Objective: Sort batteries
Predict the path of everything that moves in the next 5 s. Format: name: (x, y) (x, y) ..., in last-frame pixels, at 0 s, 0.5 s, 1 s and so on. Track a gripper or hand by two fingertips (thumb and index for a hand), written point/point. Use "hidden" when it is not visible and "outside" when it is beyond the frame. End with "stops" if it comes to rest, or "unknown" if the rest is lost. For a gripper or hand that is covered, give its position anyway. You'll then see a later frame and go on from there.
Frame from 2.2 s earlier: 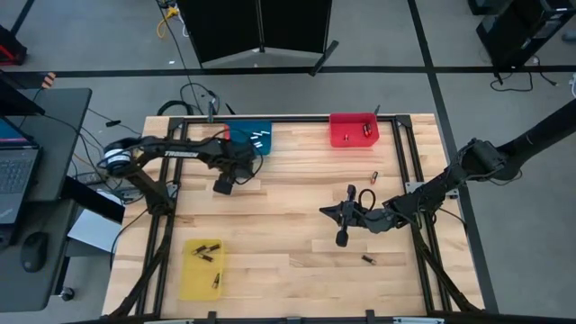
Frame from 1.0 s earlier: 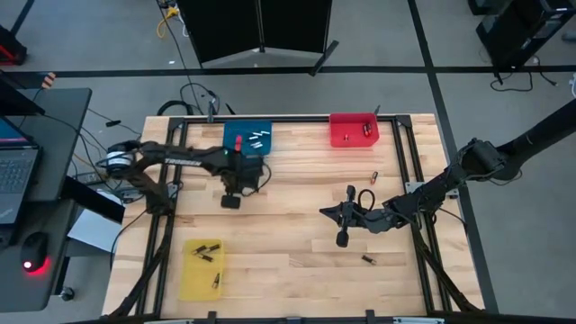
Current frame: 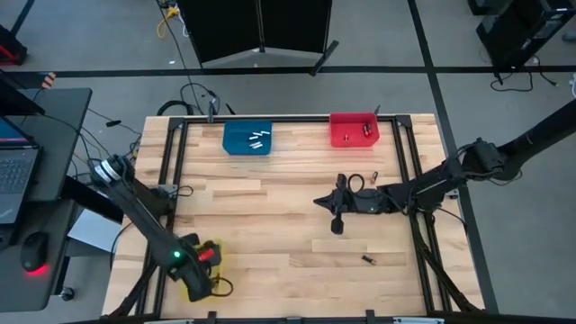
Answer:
yellow bin: (202, 269) (202, 270) (202, 270) (203, 271) (202, 271) (211, 267) stops
black and copper battery: (216, 281) hidden hidden hidden hidden (231, 277) stops
robot's left gripper: (201, 269)/(202, 271) (203, 266)/(203, 269) (202, 262)/(203, 265) (204, 267)/(205, 273) (221, 258)/(221, 261) (273, 246)/(273, 246) (295, 229)/(295, 229) (296, 206)/(296, 207) (294, 188)/(294, 189) (289, 178)/(289, 178) (277, 172)/(276, 172)
robot's right gripper: (314, 202)/(314, 202) (311, 197)/(311, 196) (311, 197)/(311, 196) (311, 198)/(311, 197) (316, 197)/(316, 194) (356, 181)/(356, 180) (366, 178)/(370, 176) (374, 178)/(381, 177) (370, 180)/(376, 180) (367, 178)/(369, 177) (347, 142)/(350, 141)

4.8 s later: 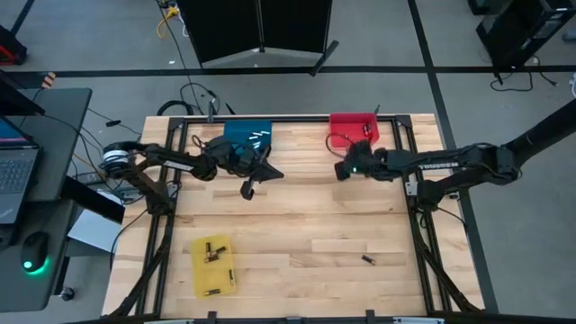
black and copper battery: (369, 260) (369, 260) (369, 260) (369, 260) (369, 260) (369, 260) hidden hidden hidden hidden (285, 193)
robot's left gripper: (284, 176)/(284, 176) (265, 170)/(265, 171) (264, 173)/(264, 173) (265, 172)/(265, 172) (266, 172)/(266, 172) (267, 171)/(267, 172) (267, 171)/(267, 171) (267, 170)/(267, 171) (267, 175)/(267, 175) (267, 183)/(267, 183) (270, 192)/(269, 197)
robot's right gripper: (350, 160)/(353, 159) (349, 128)/(351, 127) (355, 137)/(357, 136) (353, 132)/(361, 129) (349, 155)/(350, 154) (359, 225)/(360, 222) (365, 267)/(370, 258) (367, 262)/(370, 254) (339, 234)/(339, 231) (291, 204)/(291, 201) (284, 195)/(284, 191)

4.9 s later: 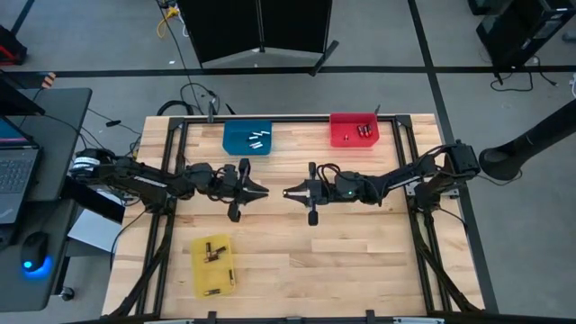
black and copper battery: (285, 193) (284, 193) (284, 193) (284, 189) (284, 191) (284, 193) (280, 196) (273, 198) hidden hidden hidden
robot's left gripper: (269, 191)/(268, 195) (270, 190)/(269, 196) (270, 184)/(270, 190) (278, 195)/(277, 201) (287, 188)/(286, 200) (291, 193)/(289, 203) (290, 196)/(290, 199) (277, 197)/(277, 201) (239, 227)/(239, 230) (205, 251)/(205, 254) (206, 230)/(207, 233)
robot's right gripper: (284, 195)/(284, 192) (284, 194)/(284, 191) (284, 194)/(284, 191) (283, 191)/(283, 187) (283, 193)/(283, 189) (284, 194)/(284, 190) (284, 194)/(284, 188) (286, 185)/(288, 173) (287, 179)/(288, 178) (288, 192)/(288, 191) (289, 195)/(289, 194)

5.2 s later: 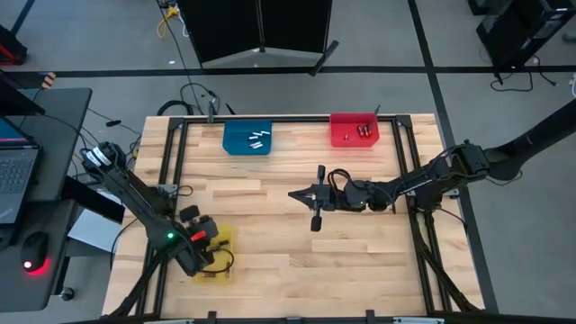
black and copper battery: (221, 244) hidden hidden hidden hidden hidden hidden hidden (220, 231) stops
robot's left gripper: (210, 231)/(211, 234) (217, 237)/(218, 240) (217, 240)/(217, 243) (219, 237)/(220, 240) (220, 237)/(221, 240) (219, 238)/(220, 243) (221, 236)/(222, 243) (232, 225)/(232, 226) (258, 211)/(258, 211) (267, 200)/(267, 200) (250, 185)/(249, 185)
robot's right gripper: (289, 194)/(289, 194) (289, 196)/(289, 195) (289, 196)/(289, 195) (289, 196)/(289, 195) (289, 196)/(289, 195) (289, 196)/(289, 195) (289, 196)/(289, 195) (289, 197)/(289, 196) (291, 196)/(291, 196) (306, 192)/(306, 191) (329, 182)/(329, 182)

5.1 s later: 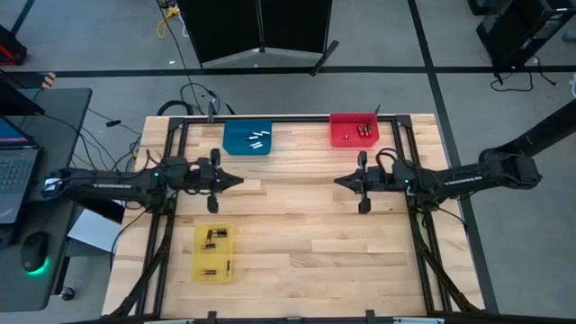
robot's left gripper: (245, 182)/(245, 182) (230, 175)/(230, 176) (221, 167)/(221, 167) (220, 160)/(220, 161) (224, 167)/(224, 167) (223, 165)/(223, 166) (222, 159)/(222, 159) stops
robot's right gripper: (333, 181)/(333, 181) (346, 177)/(346, 177) (353, 173)/(353, 173) (358, 169)/(358, 169) (358, 168)/(358, 168) (358, 168)/(358, 167) (361, 162)/(361, 161) stops

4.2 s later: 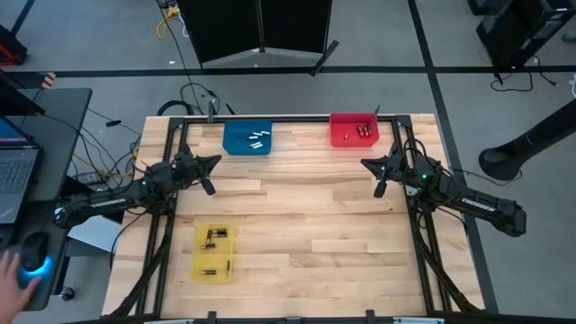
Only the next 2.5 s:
human hand: (40, 278)/(17, 255) (40, 276)/(23, 252) (41, 274)/(28, 249) (41, 270)/(31, 246) stops

